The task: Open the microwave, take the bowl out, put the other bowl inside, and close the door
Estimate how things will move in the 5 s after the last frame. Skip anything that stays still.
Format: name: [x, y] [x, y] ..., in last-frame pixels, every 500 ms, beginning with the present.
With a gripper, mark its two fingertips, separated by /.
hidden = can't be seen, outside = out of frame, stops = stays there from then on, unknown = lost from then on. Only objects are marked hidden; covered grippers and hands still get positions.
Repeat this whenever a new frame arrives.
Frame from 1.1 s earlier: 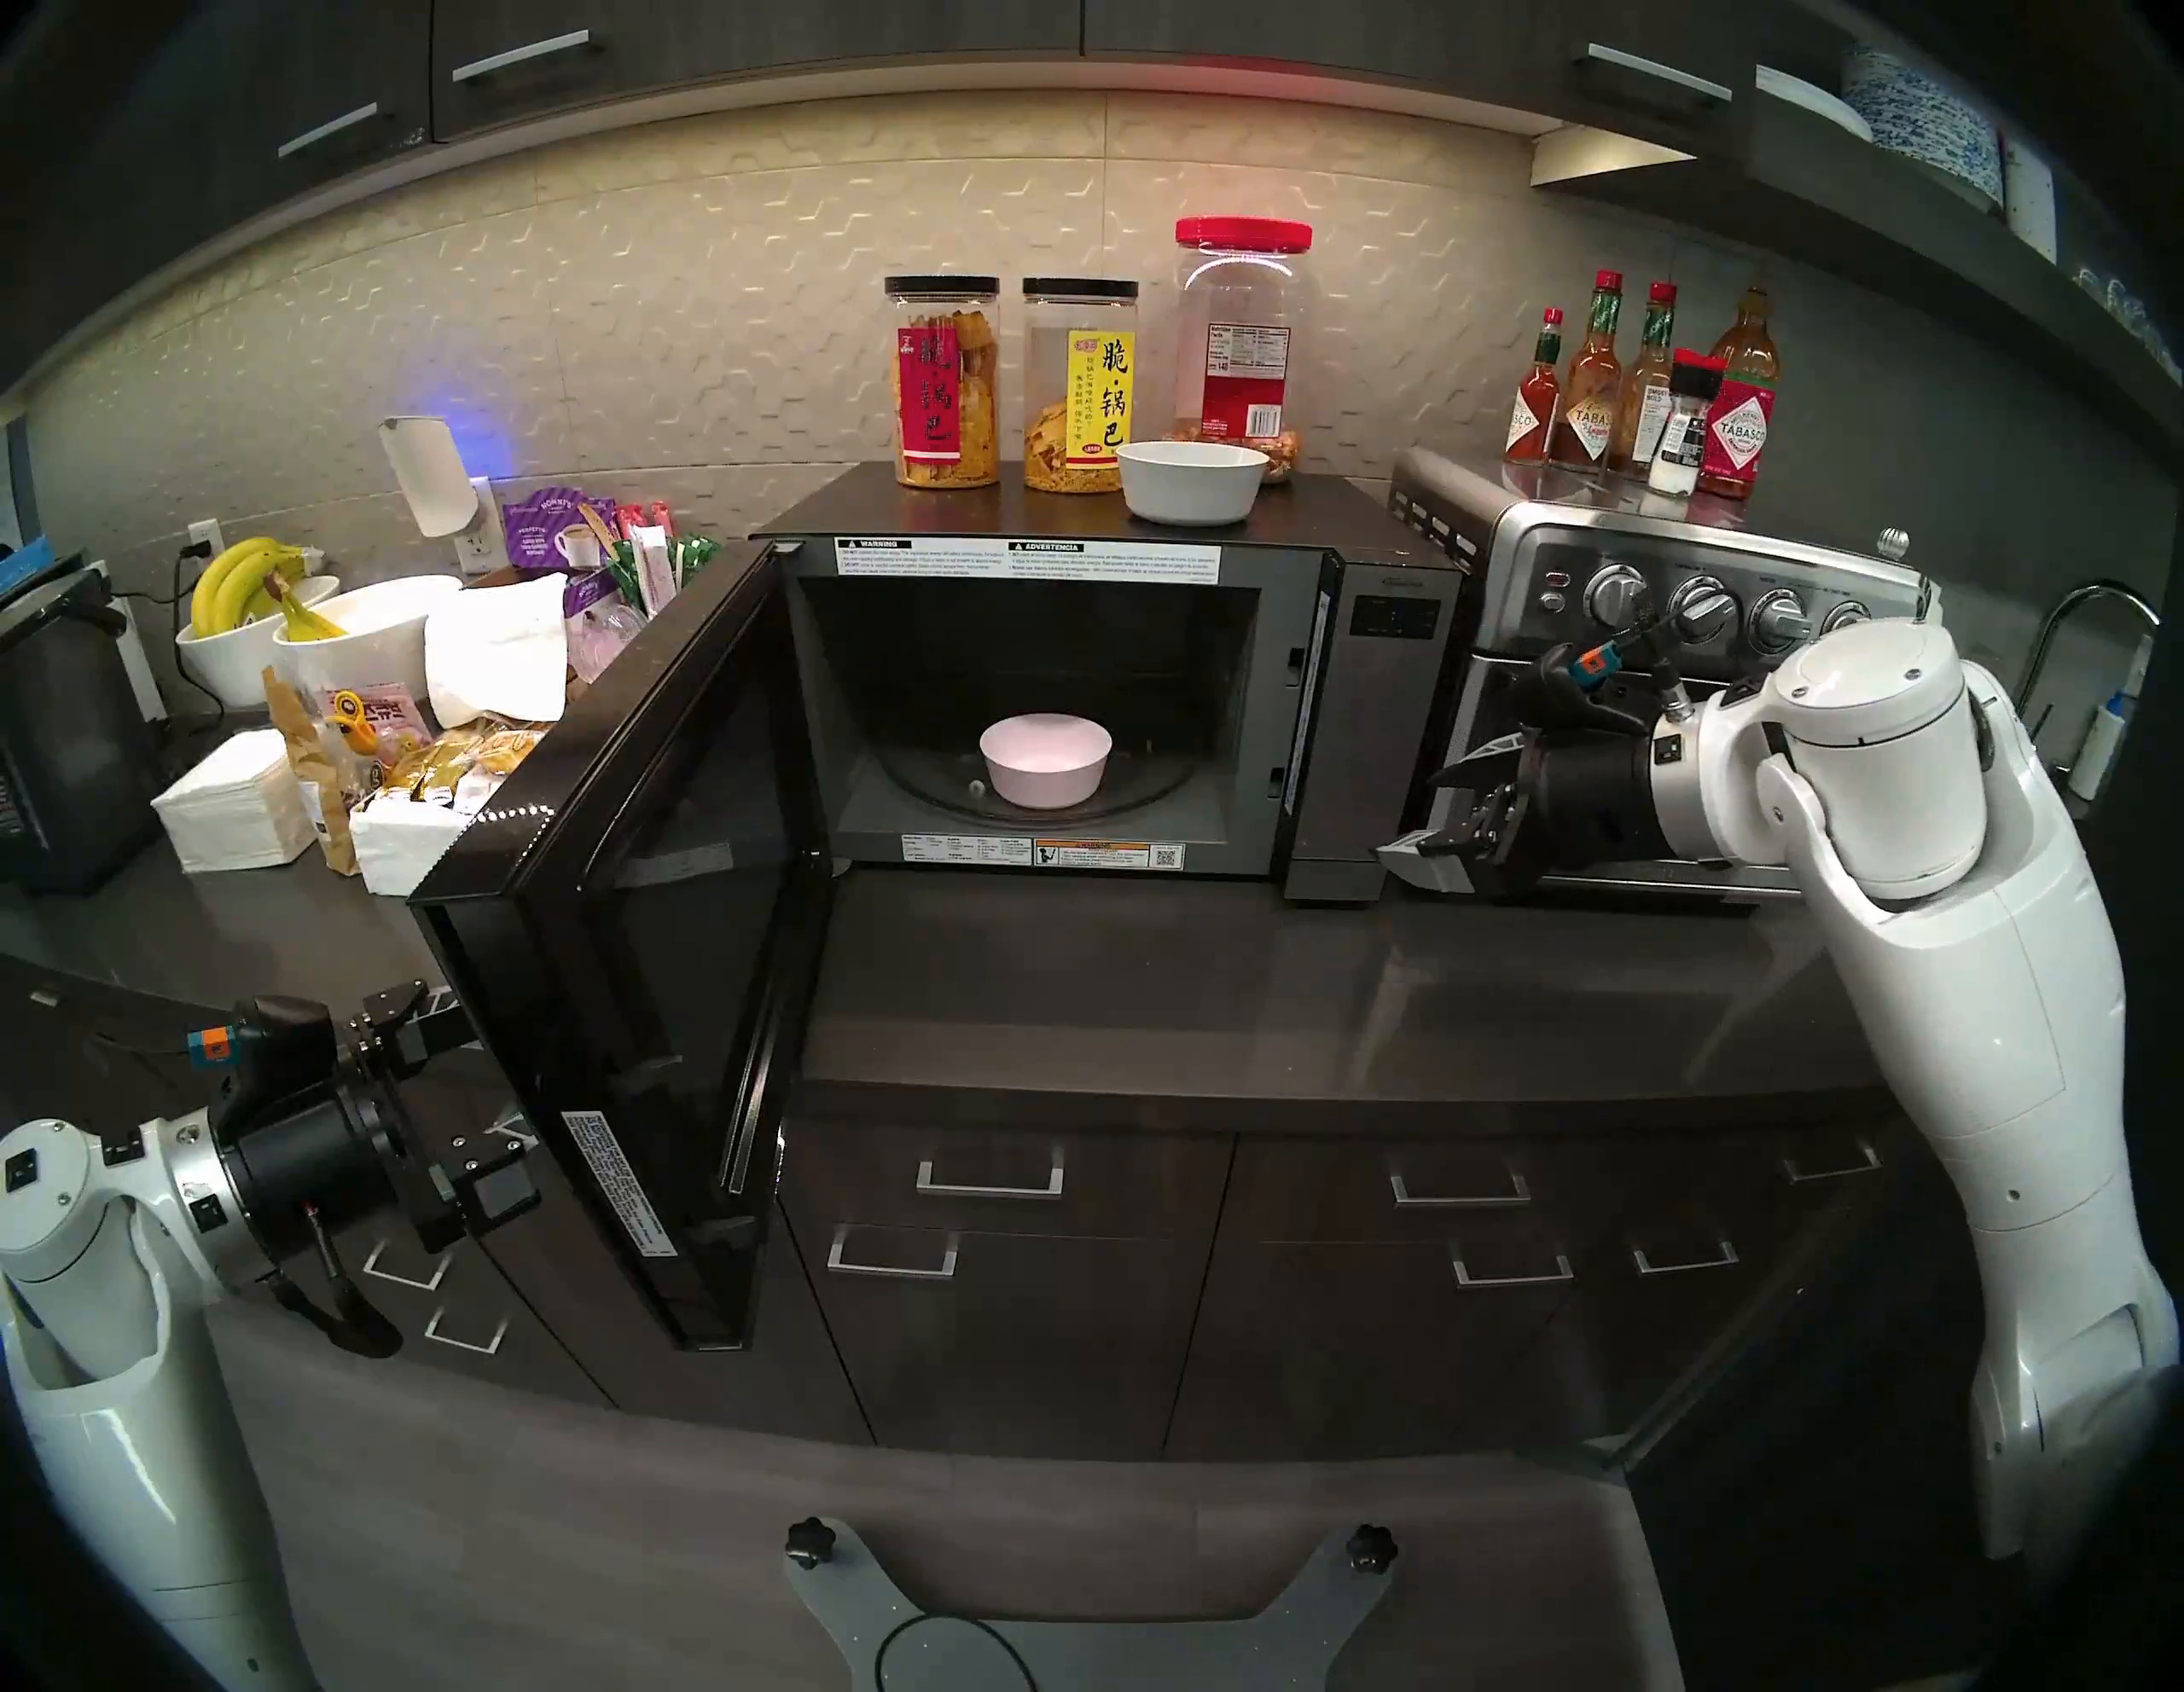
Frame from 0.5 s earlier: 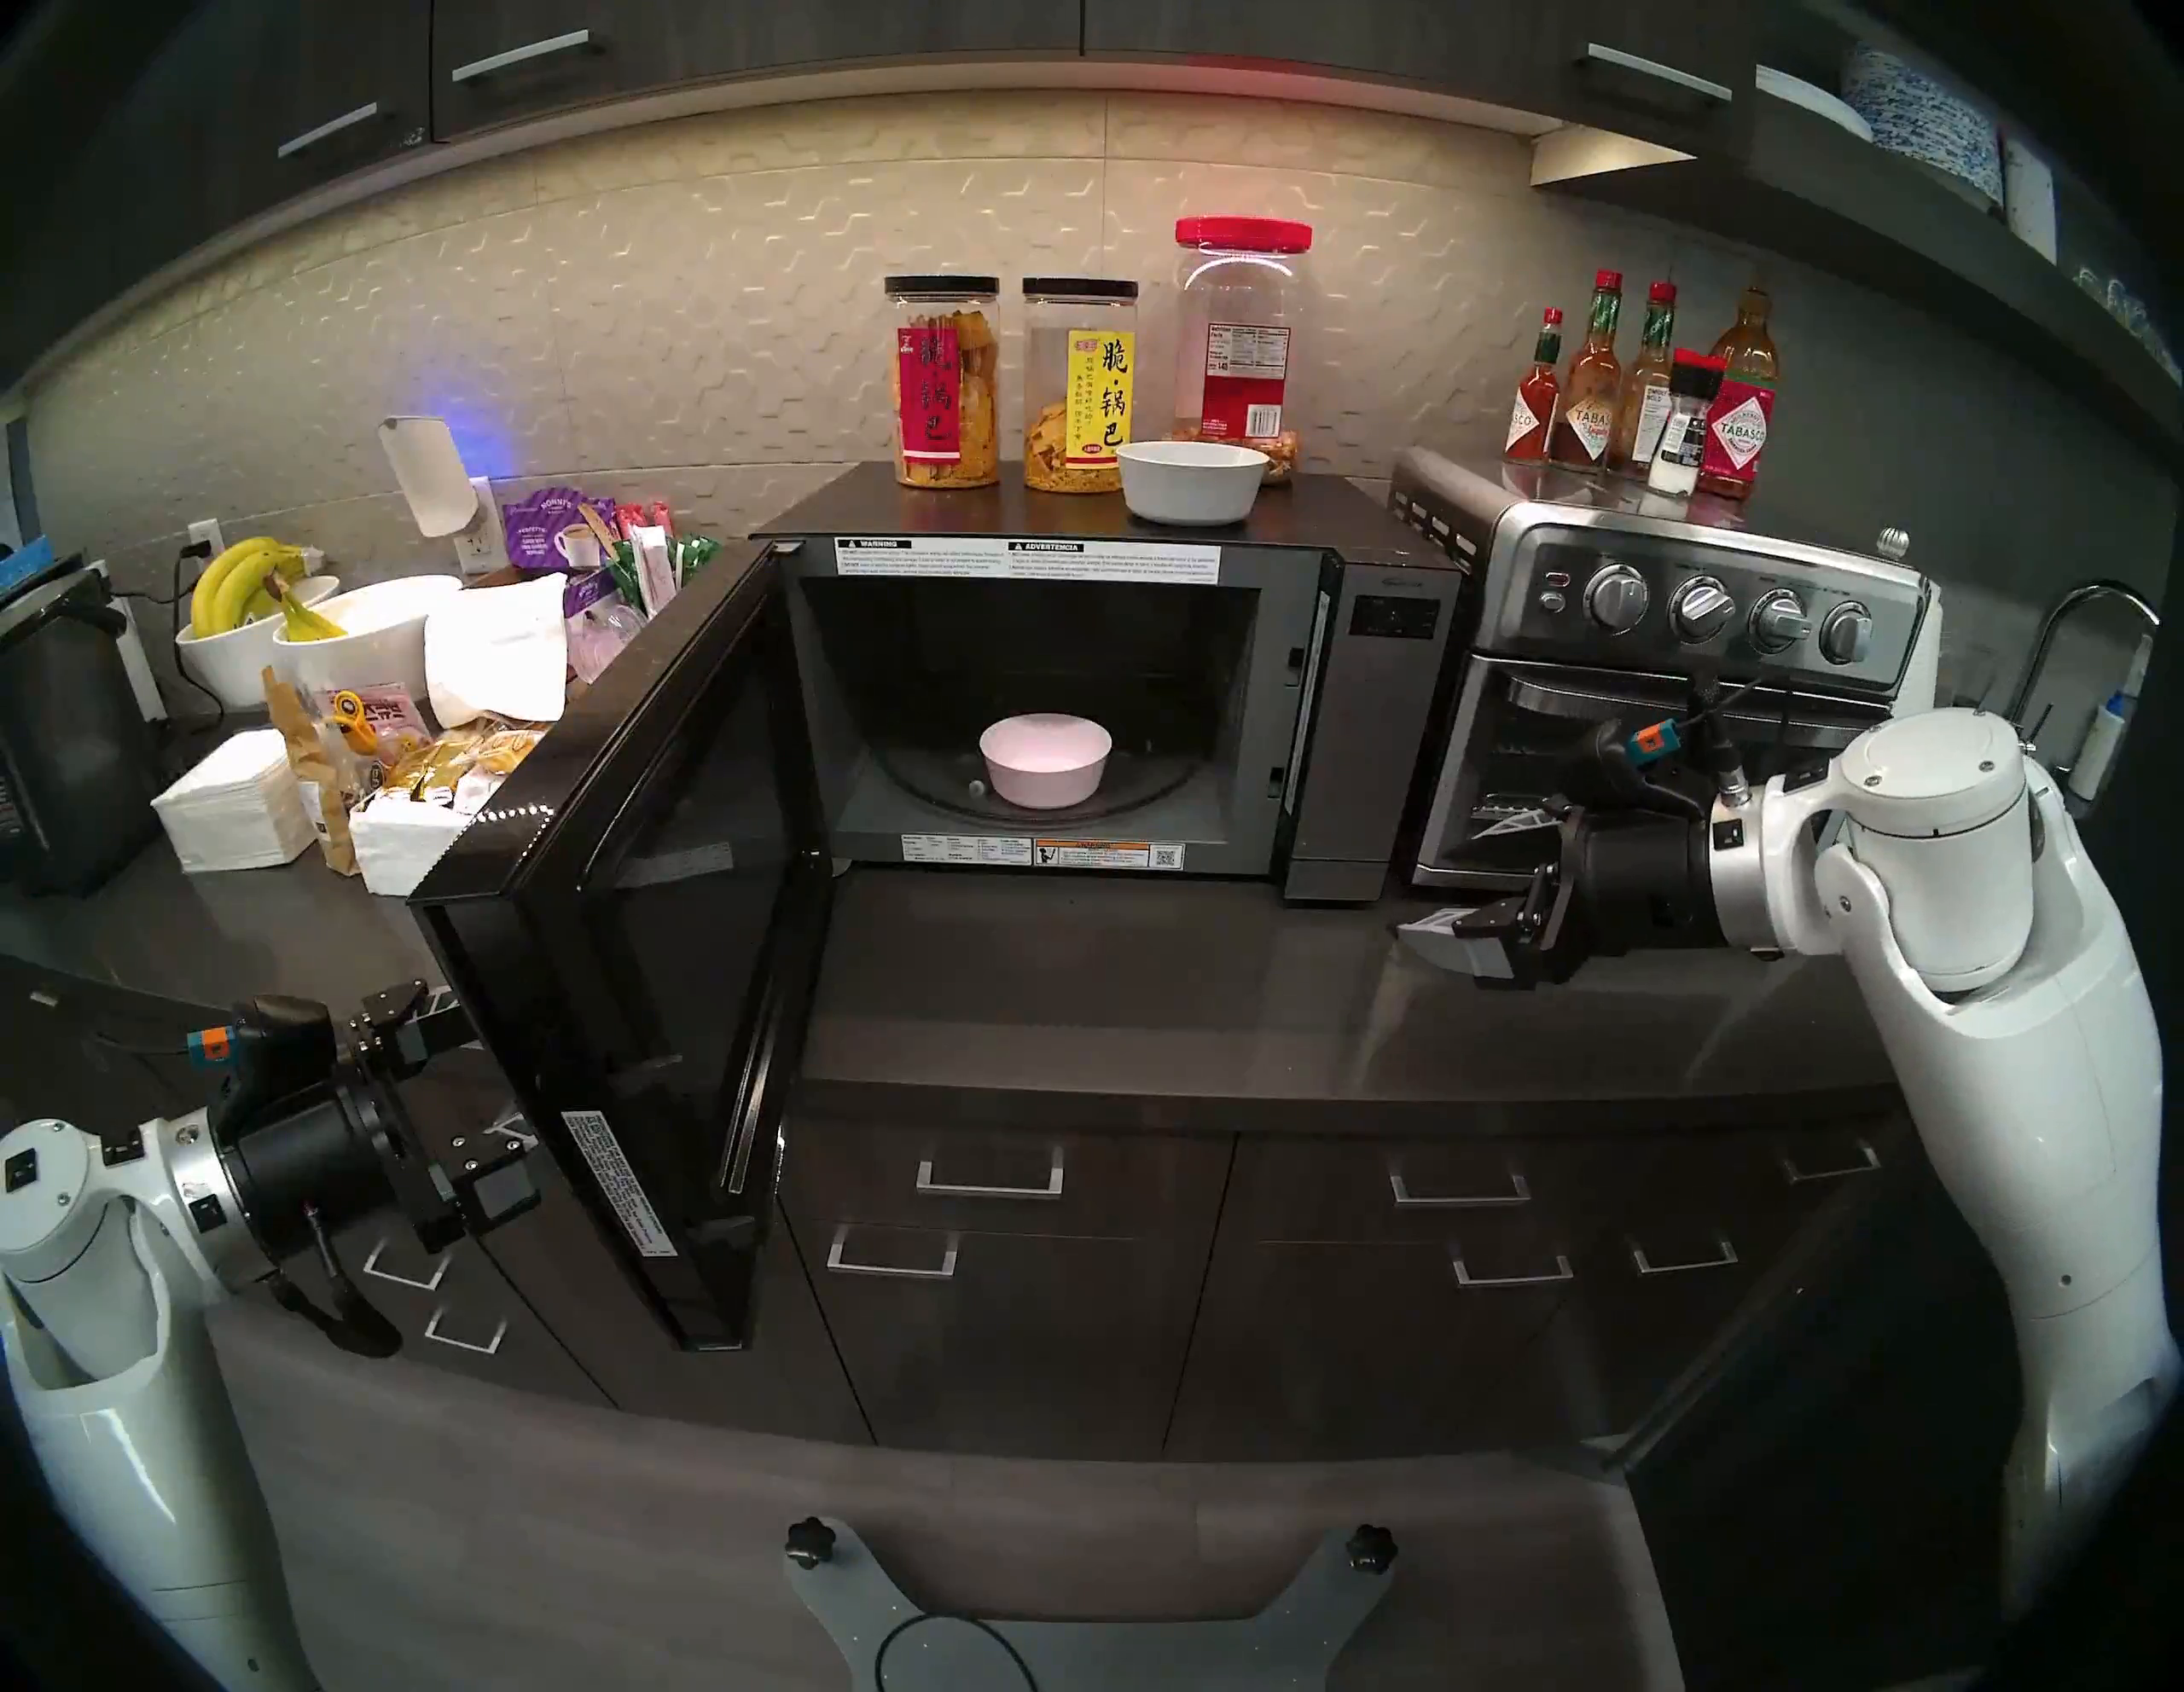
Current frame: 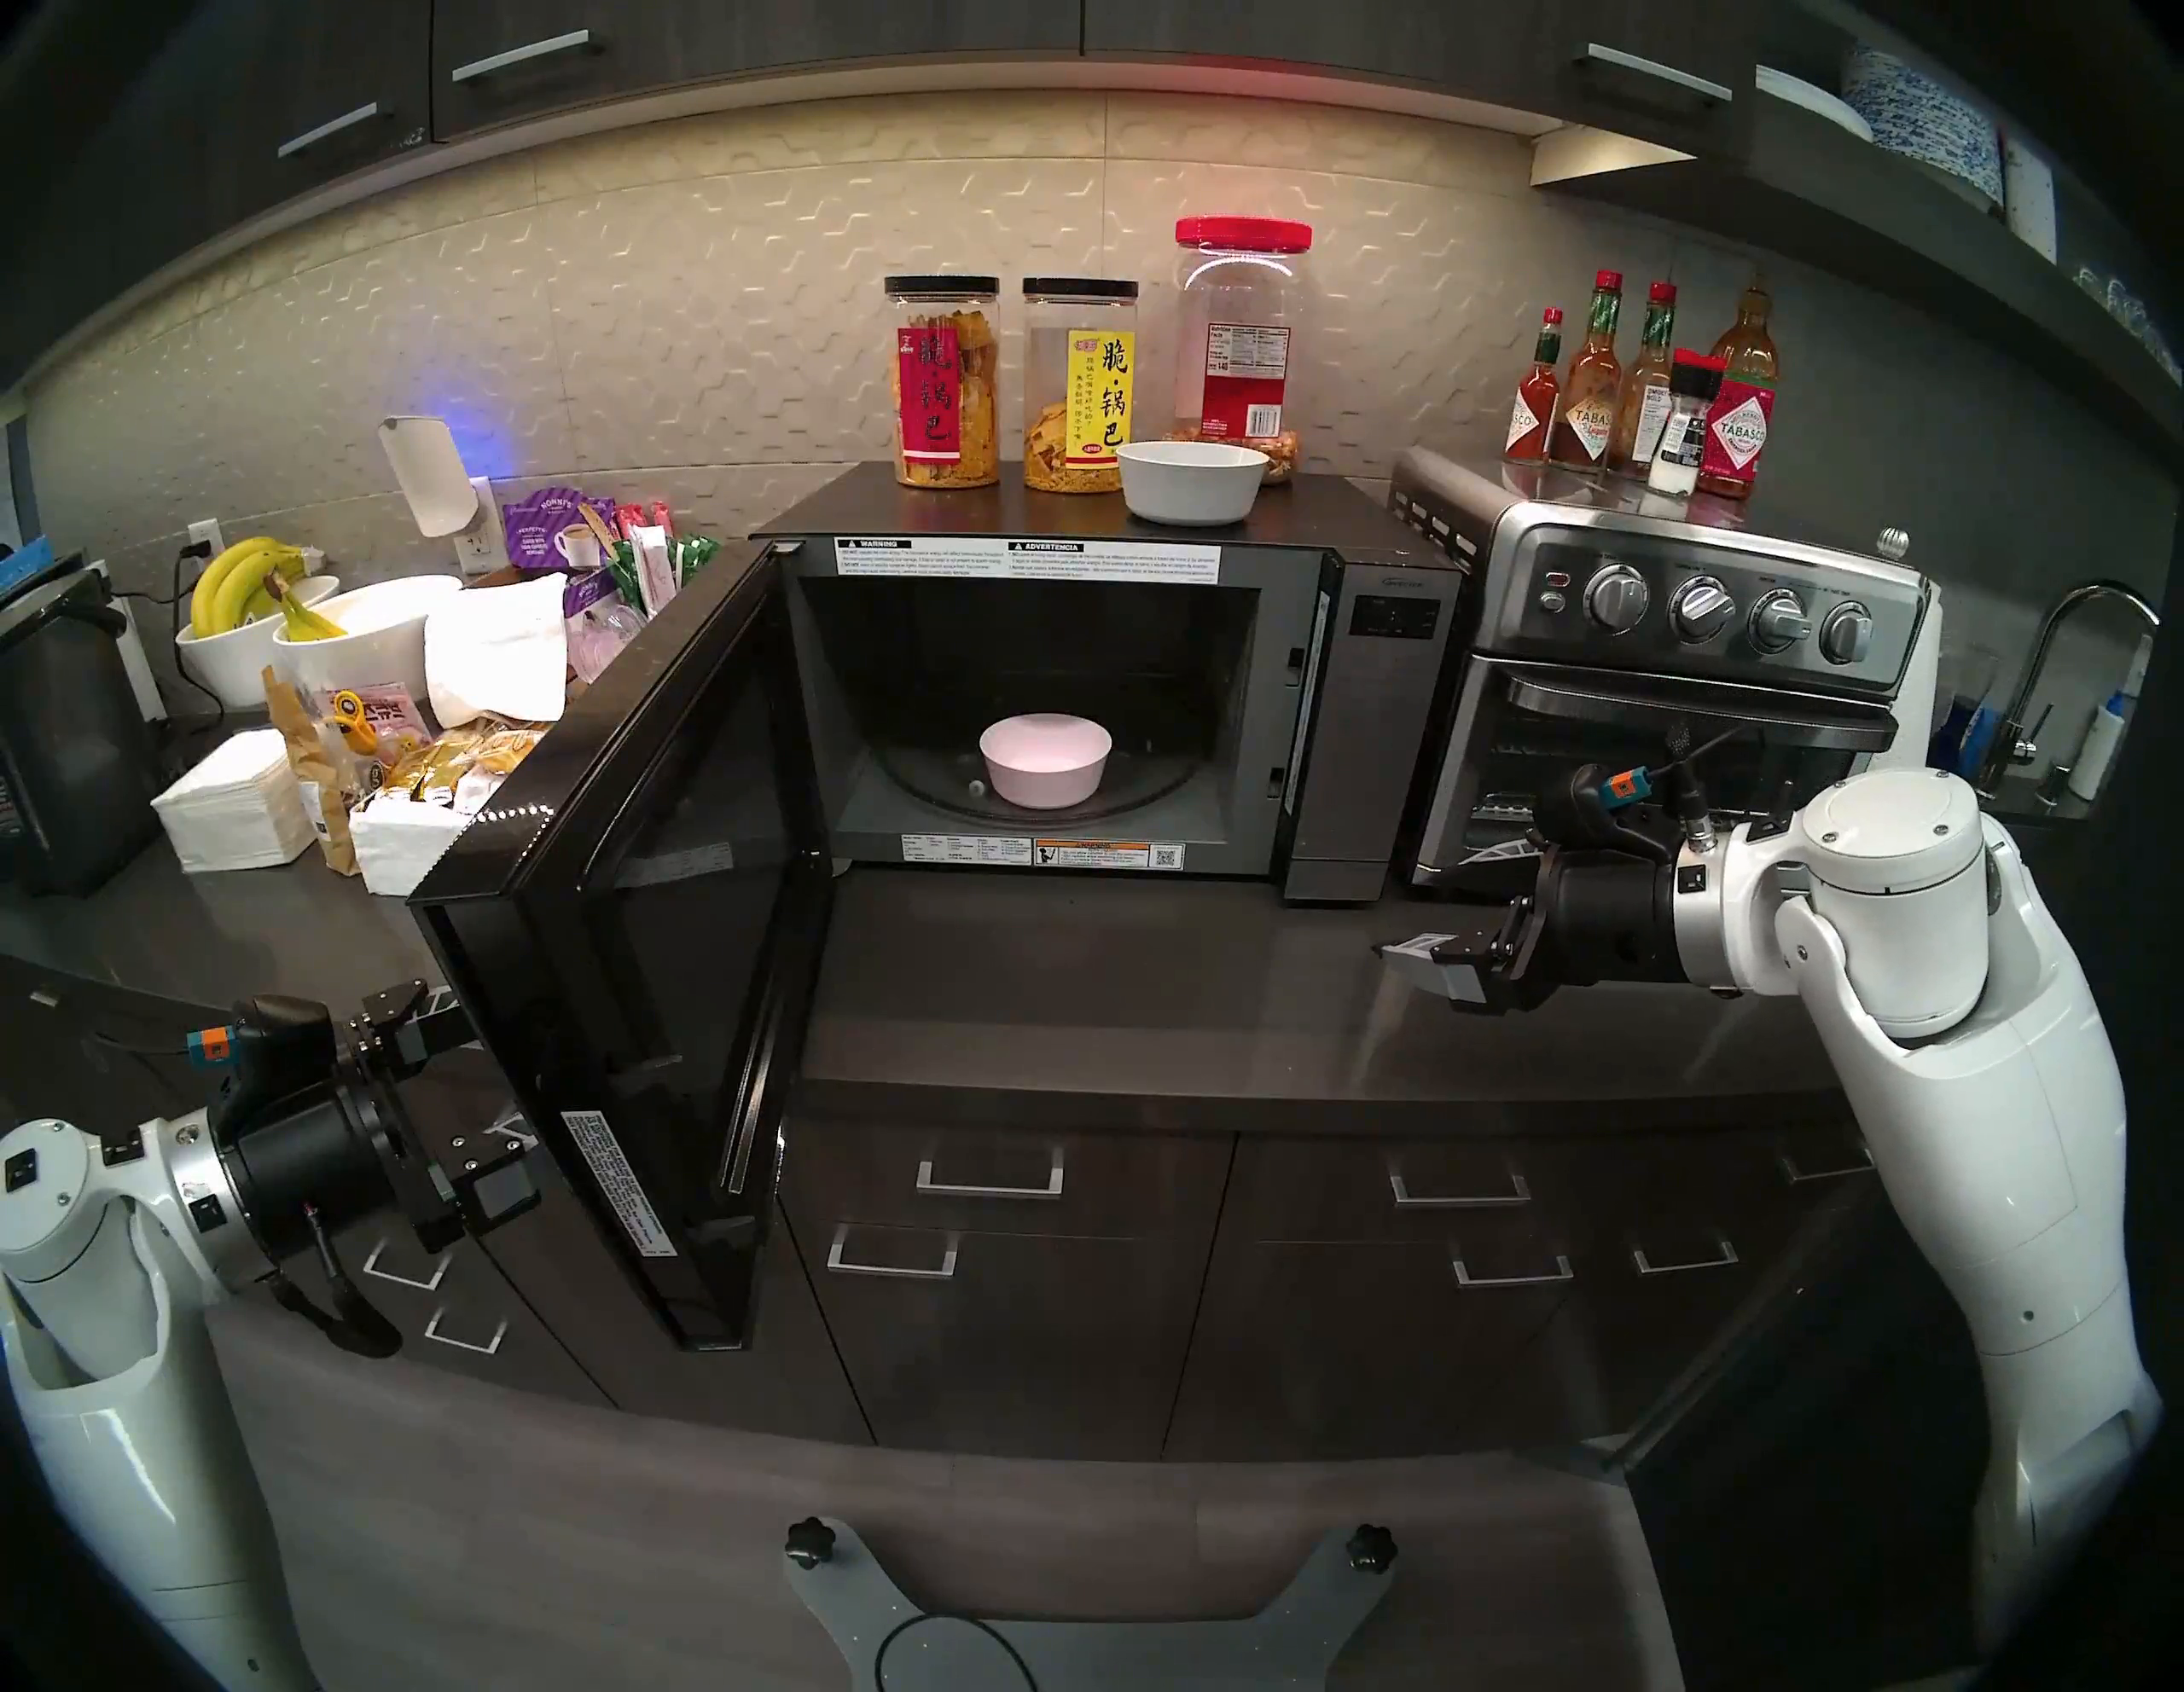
black microwave door: [645, 918] [645, 918] [645, 918] [645, 918] [635, 920] [647, 922] [742, 922] [922, 864] [1016, 803] [1033, 774] [1037, 752]
left gripper: [508, 1003]/[584, 1153] [508, 1003]/[584, 1153] [508, 1003]/[584, 1153] [508, 1003]/[584, 1153] [495, 970]/[562, 1104] [520, 933]/[573, 1046] [644, 901]/[667, 979] [824, 883]/[892, 937] [926, 861]/[1005, 899] [967, 828]/[1040, 860] [999, 793]/[1065, 823]

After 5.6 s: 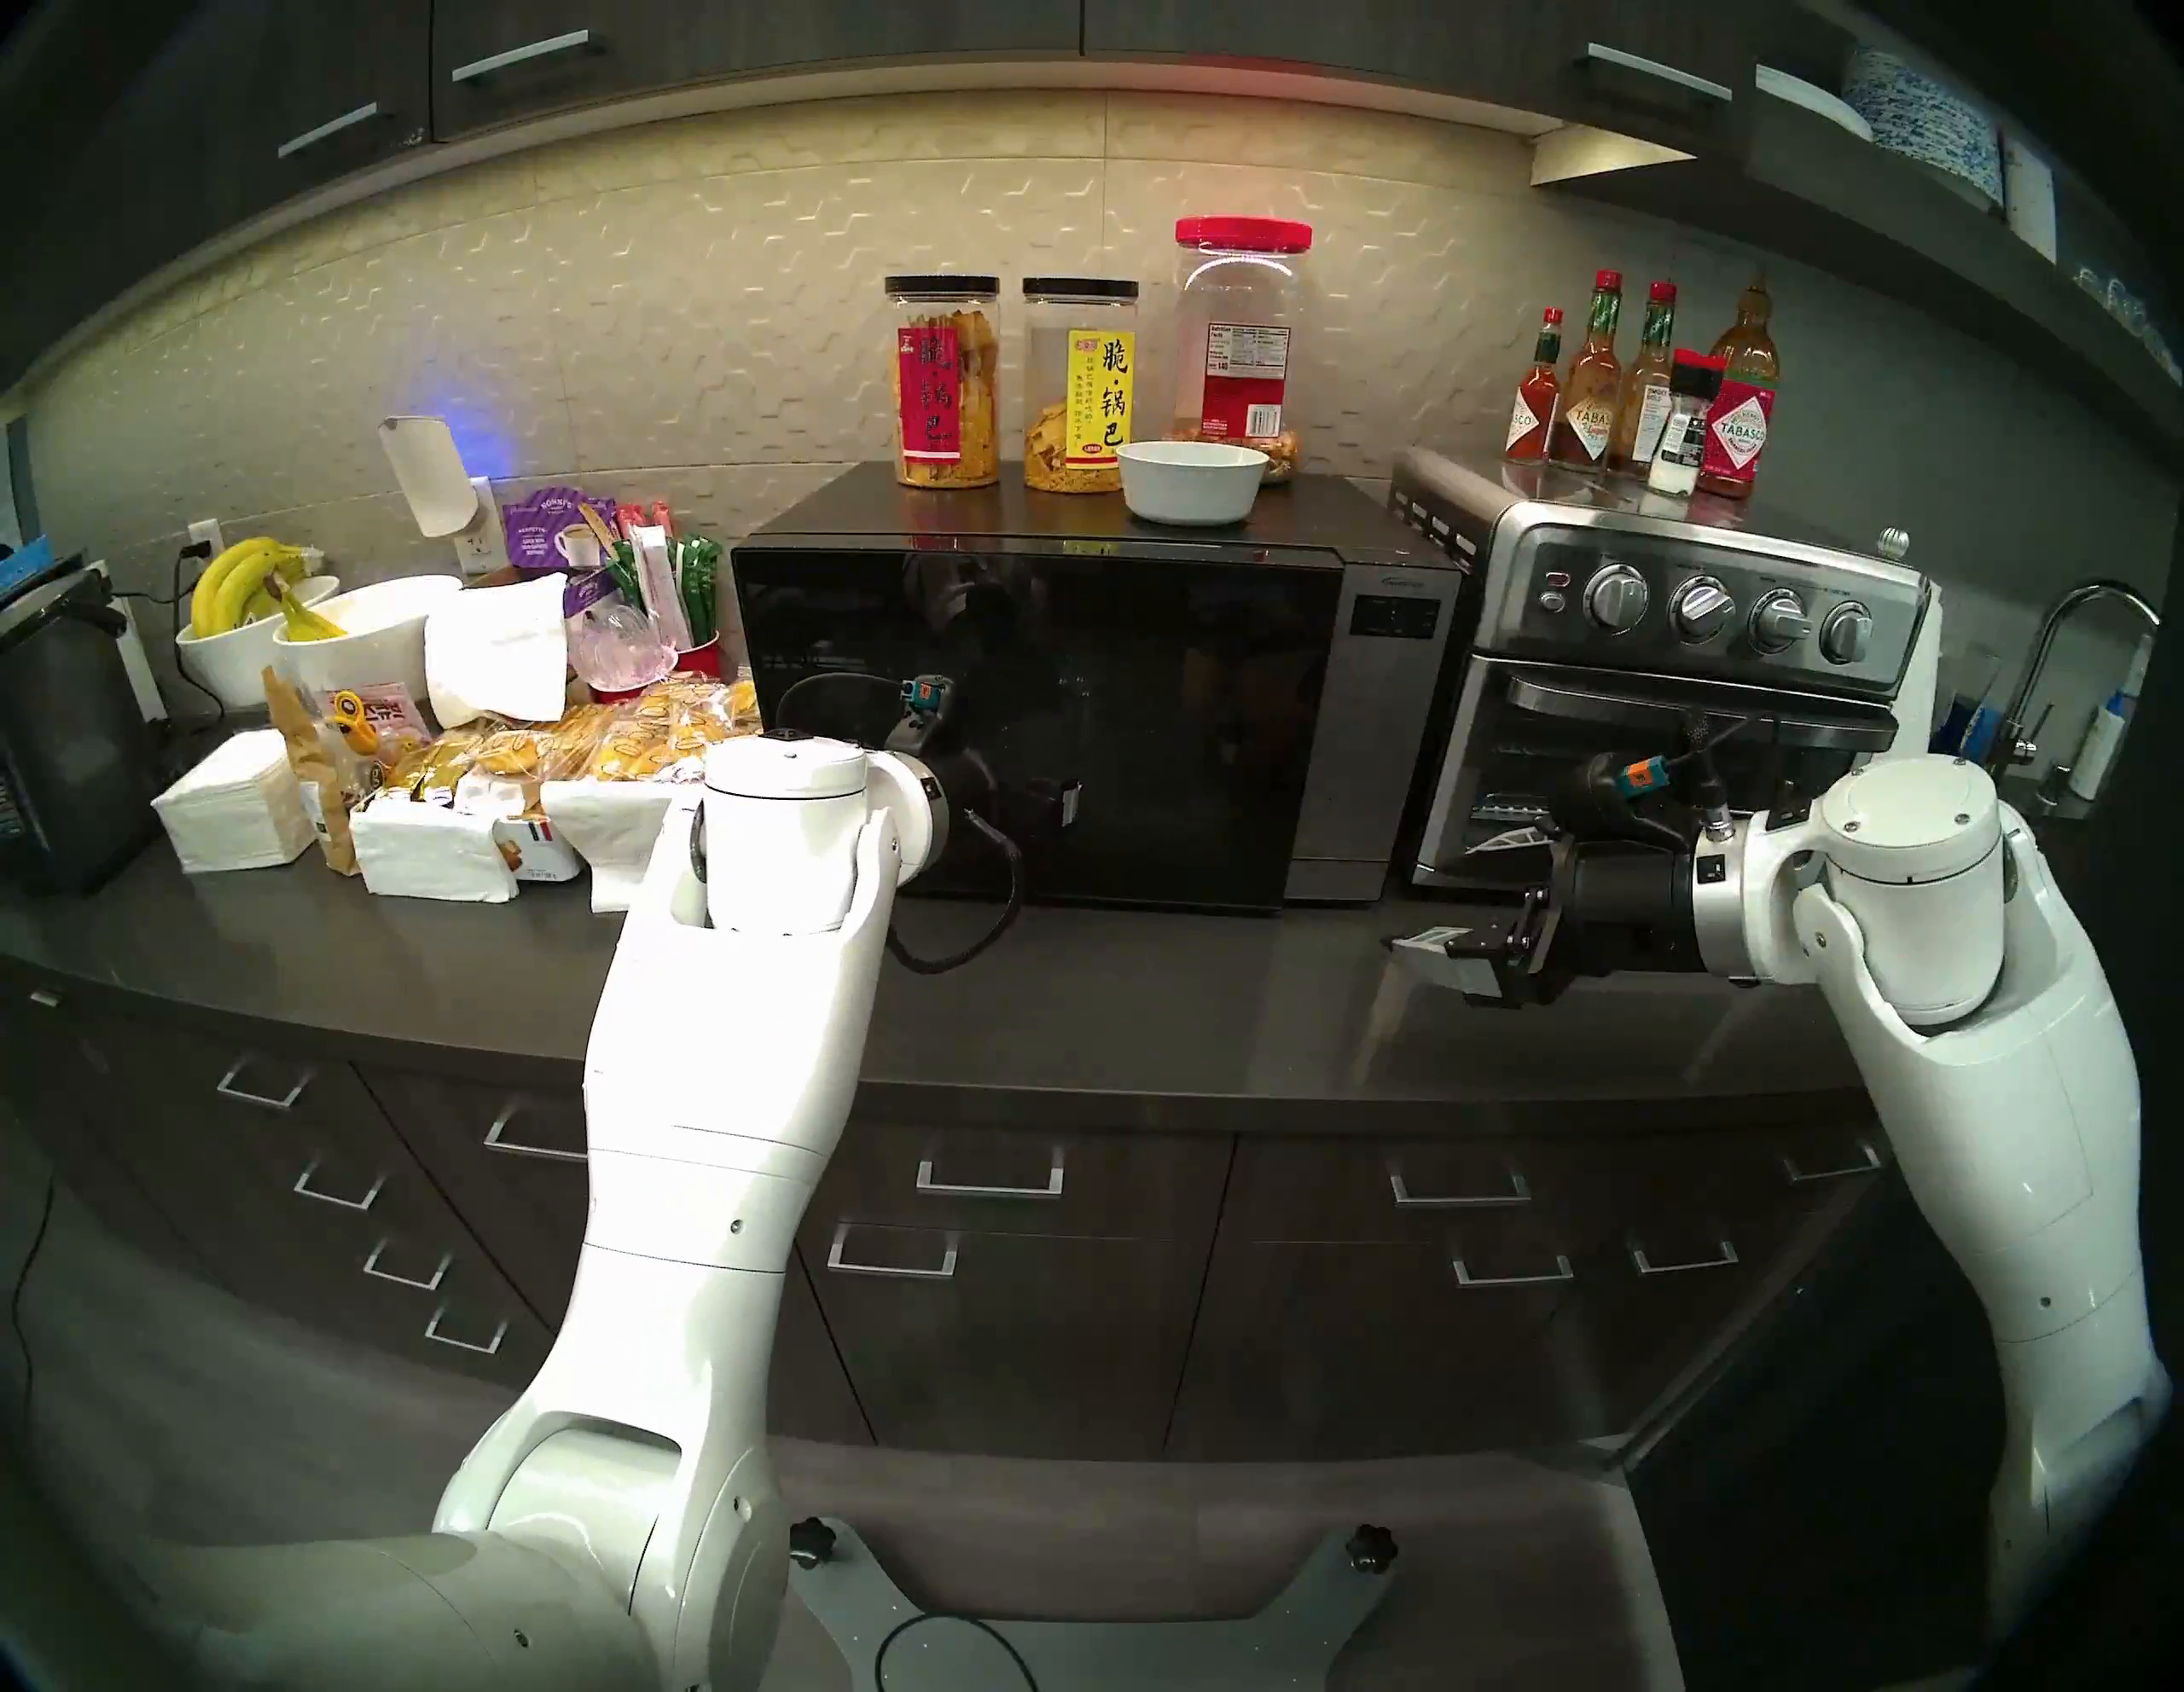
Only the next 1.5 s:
left gripper: [1037, 750]/[1095, 778] [1031, 744]/[1088, 772] [1025, 738]/[1080, 765] [985, 755]/[1051, 780]

